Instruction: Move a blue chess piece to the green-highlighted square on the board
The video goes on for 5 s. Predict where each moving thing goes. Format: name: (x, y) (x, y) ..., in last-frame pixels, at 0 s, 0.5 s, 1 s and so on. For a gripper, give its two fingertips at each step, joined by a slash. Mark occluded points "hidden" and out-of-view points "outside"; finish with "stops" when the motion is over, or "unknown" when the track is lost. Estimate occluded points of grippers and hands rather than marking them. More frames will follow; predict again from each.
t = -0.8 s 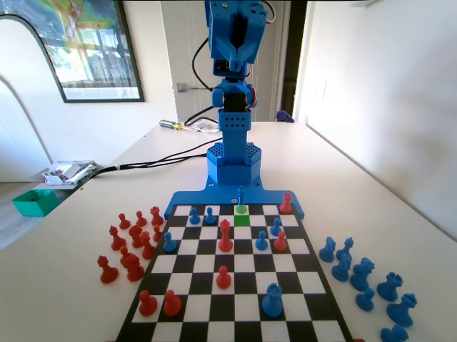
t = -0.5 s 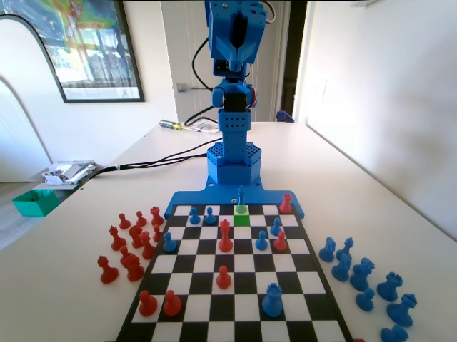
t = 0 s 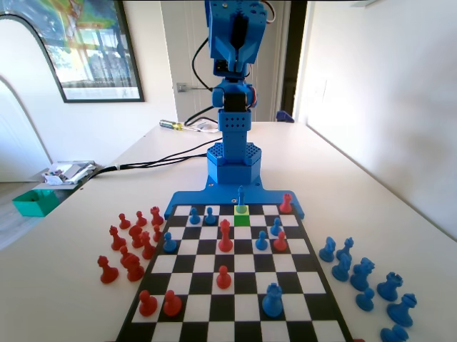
gripper: (230, 85)/(236, 86) (236, 71)/(236, 71) (229, 97)/(229, 97) (232, 150)/(234, 147) (235, 190)/(238, 184) (239, 207)/(241, 201) (244, 210)/(246, 204) (243, 205)/(244, 199) (244, 211)/(245, 205) (243, 213)/(244, 211) (243, 210)/(244, 208)

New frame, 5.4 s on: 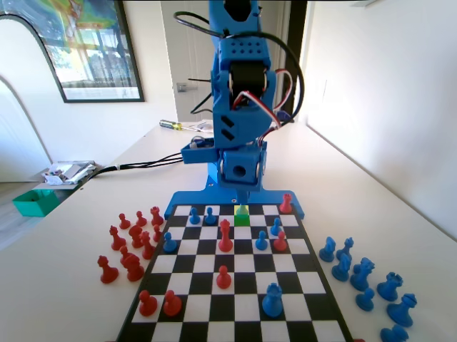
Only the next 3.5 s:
gripper: (243, 218)/(244, 216) (242, 226)/(242, 223) (242, 229)/(244, 223) (242, 220)/(245, 211) (251, 166)/(251, 166) (235, 90)/(235, 90) (228, 89)/(228, 89) (228, 84)/(228, 84)

